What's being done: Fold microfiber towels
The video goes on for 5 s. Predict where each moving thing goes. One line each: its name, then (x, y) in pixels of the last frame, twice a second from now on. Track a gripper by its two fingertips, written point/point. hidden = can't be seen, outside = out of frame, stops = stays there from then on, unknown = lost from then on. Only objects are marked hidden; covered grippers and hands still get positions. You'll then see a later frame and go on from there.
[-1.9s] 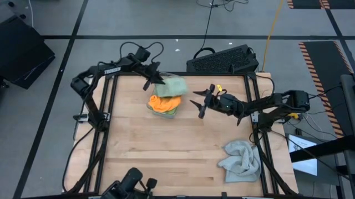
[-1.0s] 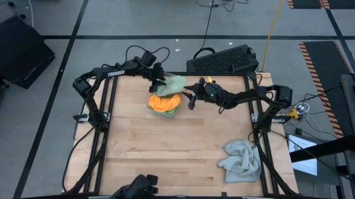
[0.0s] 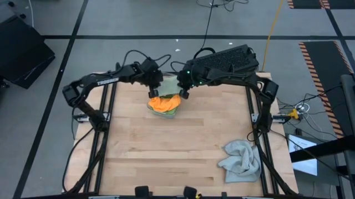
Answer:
robot's left gripper: (160, 84)/(160, 85) (160, 81)/(160, 82) (162, 85)/(162, 85) (163, 87)/(163, 87) (161, 83)/(161, 83) (167, 82)/(167, 82) (174, 90)/(174, 91) (173, 92)/(173, 92) (172, 90)/(172, 90) (158, 90)/(158, 91) (148, 103)/(148, 104)
robot's right gripper: (178, 84)/(178, 84) (175, 88)/(175, 88) (175, 89)/(175, 89) (179, 86)/(179, 86) (180, 85)/(180, 85) (178, 86)/(178, 86) (174, 90)/(174, 90) (175, 91)/(175, 91) (179, 90)/(179, 90) (189, 99)/(189, 99) (199, 109)/(199, 109)

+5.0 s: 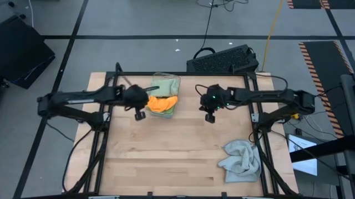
blue-gray towel: (241, 161) (241, 161) (241, 161) (241, 161) (241, 161) (241, 161) (240, 163) (235, 163) (223, 159) (214, 156) (211, 153)
robot's left gripper: (148, 103)/(148, 104) (141, 105)/(142, 106) (150, 107)/(150, 108) (153, 116)/(153, 117) (158, 123)/(158, 123) (163, 127)/(163, 127) (171, 130)/(171, 131) (174, 129)/(174, 129) (176, 133)/(176, 137) (179, 123)/(180, 134) (183, 121)/(185, 132)
robot's right gripper: (199, 109)/(199, 109) (204, 120)/(204, 120) (212, 134)/(212, 133) (224, 142)/(225, 139) (224, 145)/(225, 140) (227, 151)/(227, 146) (224, 148)/(224, 147) (215, 149)/(215, 149) (200, 134)/(200, 134) (193, 127)/(193, 127) (190, 124)/(190, 124)

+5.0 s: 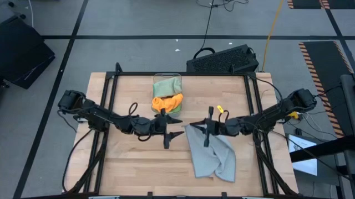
robot's left gripper: (183, 121)/(185, 132) (188, 119)/(189, 125) (184, 130)/(184, 130) (181, 133)/(181, 134) stops
robot's right gripper: (190, 124)/(190, 124) (189, 121)/(189, 121) (194, 128)/(194, 126) (206, 135)/(207, 130) (206, 132)/(207, 127) (207, 129)/(208, 123) (210, 125)/(210, 124) (211, 129)/(211, 127) (213, 125)/(216, 119) (221, 118)/(224, 114) (226, 115)/(231, 112)

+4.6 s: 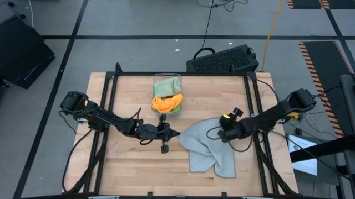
blue-gray towel: (210, 146) (210, 146) (210, 146) (210, 146) (208, 150) (201, 142) (196, 136) (194, 135) (194, 132) (194, 129) (194, 128)
robot's left gripper: (180, 134)/(180, 134) (180, 133)/(181, 134) (180, 134)/(180, 134) (180, 133)/(180, 134) (182, 145)/(182, 145) (168, 131)/(168, 132) (166, 122)/(166, 122) (161, 129)/(161, 130) (166, 109)/(166, 109) (166, 106)/(166, 107) (168, 113)/(168, 113)
robot's right gripper: (221, 119)/(224, 115) (225, 115)/(230, 112) (221, 118)/(226, 114) (222, 119)/(223, 118) (220, 125)/(220, 125) (229, 118)/(229, 118) (227, 115)/(227, 115) (223, 124)/(223, 124) (225, 110)/(225, 110) (225, 109)/(225, 109) (221, 111)/(221, 111)

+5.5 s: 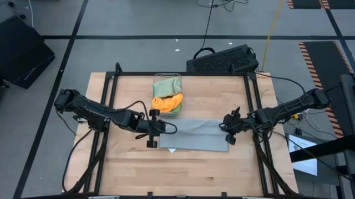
blue-gray towel: (194, 134) (194, 134) (194, 135) (194, 135) (194, 135) (194, 135) (194, 135) (194, 135) (194, 136) (193, 137) (187, 141)
robot's left gripper: (165, 128)/(165, 129) (165, 134)/(165, 134) (163, 136)/(163, 137) (165, 140)/(165, 141) (164, 140)/(164, 140) (165, 140)/(165, 145) (162, 131)/(164, 136) (159, 138)/(164, 143) (161, 147)/(167, 149) (164, 149)/(164, 149) (150, 159)/(150, 159)
robot's right gripper: (221, 129)/(221, 129) (223, 135)/(223, 135) (225, 141)/(225, 141) (226, 146)/(226, 146) (226, 148)/(226, 147) (227, 151)/(227, 147) (217, 142)/(217, 138) (214, 138)/(214, 133) (213, 138)/(213, 133) (205, 139)/(205, 134) (184, 145)/(184, 140)

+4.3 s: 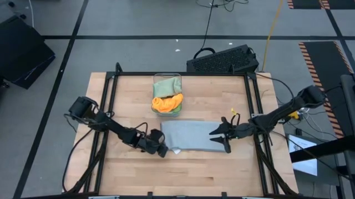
blue-gray towel: (195, 136) (190, 139) (184, 143) (179, 146) (179, 146) (179, 146) (179, 146) (179, 146) (181, 146) (185, 144) (190, 148)
robot's left gripper: (163, 146)/(166, 148) (157, 158)/(157, 158) (145, 159)/(145, 159) (145, 158)/(145, 158) (146, 157)/(146, 157) (146, 157)/(147, 157) (147, 157)/(147, 157) (147, 156)/(147, 157) (147, 151)/(147, 151) (162, 142)/(162, 142) (172, 149)/(172, 149)
robot's right gripper: (210, 139)/(209, 134) (195, 145)/(195, 140) (166, 142)/(166, 135) (151, 137)/(150, 129) (149, 136)/(147, 128) (148, 139)/(147, 131) (150, 138)/(149, 132) (150, 136)/(150, 136) (154, 129)/(154, 129) (176, 129)/(176, 129) (198, 139)/(198, 139)

